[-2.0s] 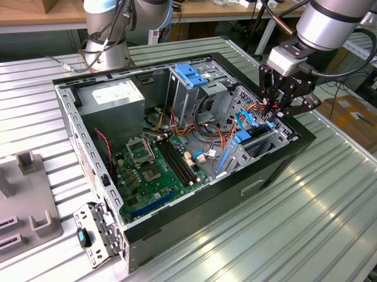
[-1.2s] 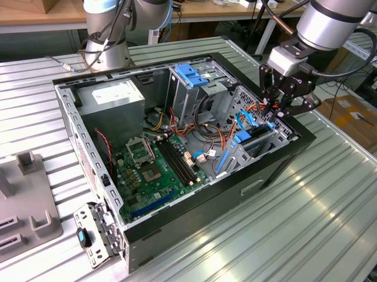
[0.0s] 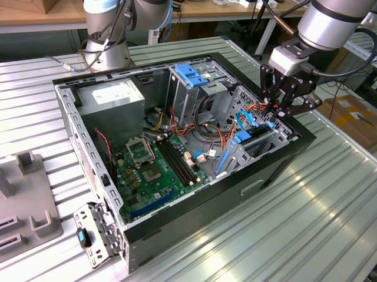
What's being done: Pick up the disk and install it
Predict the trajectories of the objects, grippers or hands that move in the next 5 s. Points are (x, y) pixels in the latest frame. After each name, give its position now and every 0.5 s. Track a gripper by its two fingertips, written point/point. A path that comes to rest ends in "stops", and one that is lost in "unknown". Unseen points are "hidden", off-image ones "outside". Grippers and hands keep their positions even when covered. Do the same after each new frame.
gripper: (268, 112)/(275, 118) (268, 111)/(275, 117) (270, 111)/(277, 116) (272, 110)/(279, 115) (273, 109)/(280, 115) (273, 109)/(280, 115) (273, 109)/(280, 114) (274, 108)/(281, 114) (274, 108)/(281, 113) (274, 107)/(282, 112) (277, 106)/(284, 111)

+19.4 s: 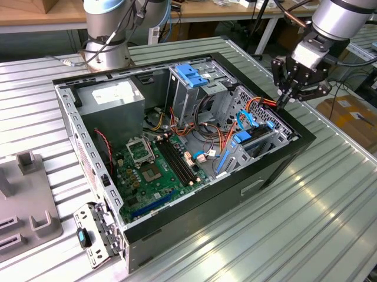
black SATA power connector with coloured wires: (278, 108) (273, 110) (268, 111) (265, 112) (264, 113) (264, 113) (263, 114) (261, 116) (260, 118) stops
gripper: (280, 103)/(283, 104) (276, 105)/(279, 106) (272, 106)/(275, 108) (268, 108)/(271, 110) (268, 109)/(270, 110) (268, 109)/(270, 111) (267, 110)/(269, 112) (265, 111)/(268, 113) (264, 113)/(266, 115) stops

